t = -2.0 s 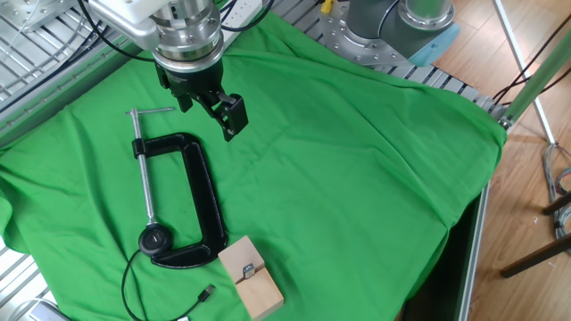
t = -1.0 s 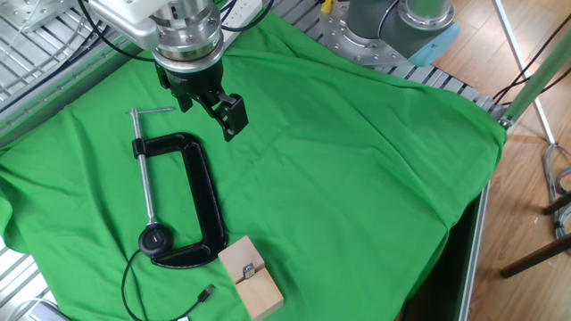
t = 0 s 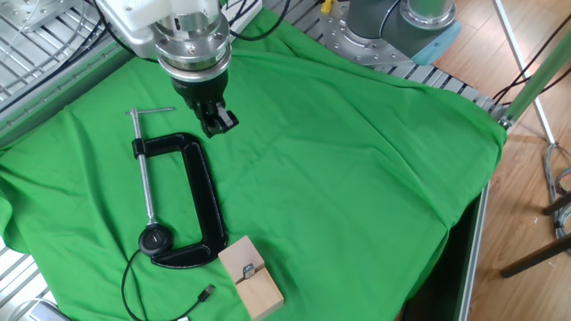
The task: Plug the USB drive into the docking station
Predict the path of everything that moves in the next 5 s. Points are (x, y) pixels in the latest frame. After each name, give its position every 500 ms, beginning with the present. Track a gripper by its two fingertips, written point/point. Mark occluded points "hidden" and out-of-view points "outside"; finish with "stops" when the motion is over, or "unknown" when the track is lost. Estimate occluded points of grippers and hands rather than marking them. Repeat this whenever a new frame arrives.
gripper: (212, 130)/(211, 129) (223, 137)/(222, 136) (227, 143)/(227, 143) (231, 140)/(230, 140) (227, 137)/(225, 136) (241, 165)/(235, 160) (252, 184)/(250, 181) (252, 189)/(251, 188) (271, 216)/(264, 209) (283, 263)/(265, 243) (270, 266)/(252, 245)

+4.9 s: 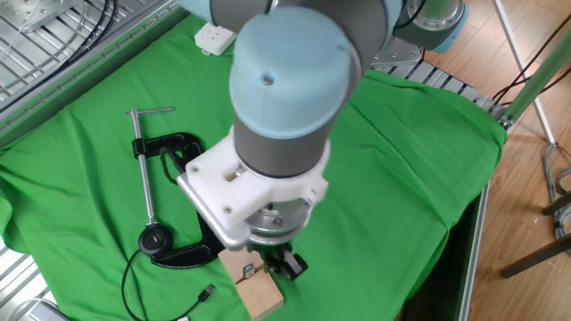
gripper: (273, 267)/(256, 246) (274, 261)/(257, 241) (278, 265)/(261, 245) (274, 274)/(258, 255) (267, 270)/(252, 251) (270, 268)/(256, 248) (264, 272)/(252, 252) (259, 277)/(246, 257) (258, 278)/(246, 259) stops

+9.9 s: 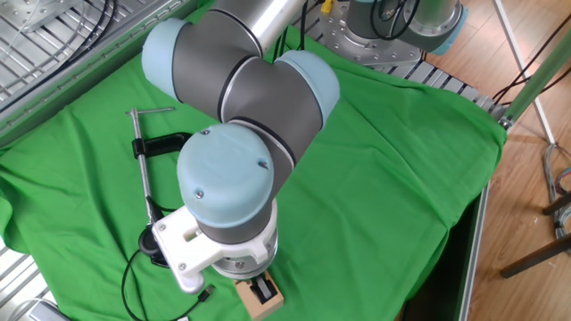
gripper: (255, 279)/(246, 265) (255, 277)/(248, 266) (251, 272)/(250, 270) (253, 270)/(252, 269) (257, 266)/(257, 265) (253, 256)/(252, 255) (251, 256)/(250, 256) (214, 243)/(213, 242) (171, 219)/(170, 219) (180, 214)/(179, 214) (173, 219)/(172, 219)

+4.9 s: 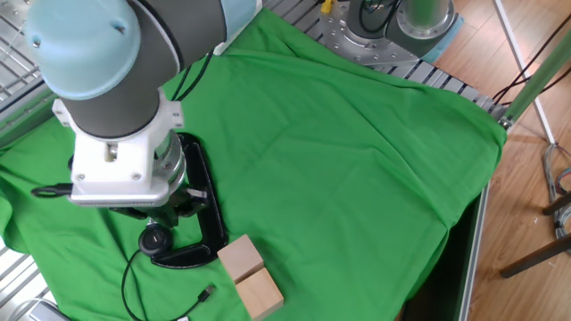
gripper: (174, 219)/(173, 219) (155, 224)/(154, 224) (143, 227)/(142, 227) (152, 223)/(151, 224) (153, 222)/(152, 222) (145, 231)/(145, 232) (146, 237)/(145, 238) (151, 235)/(150, 235) stops

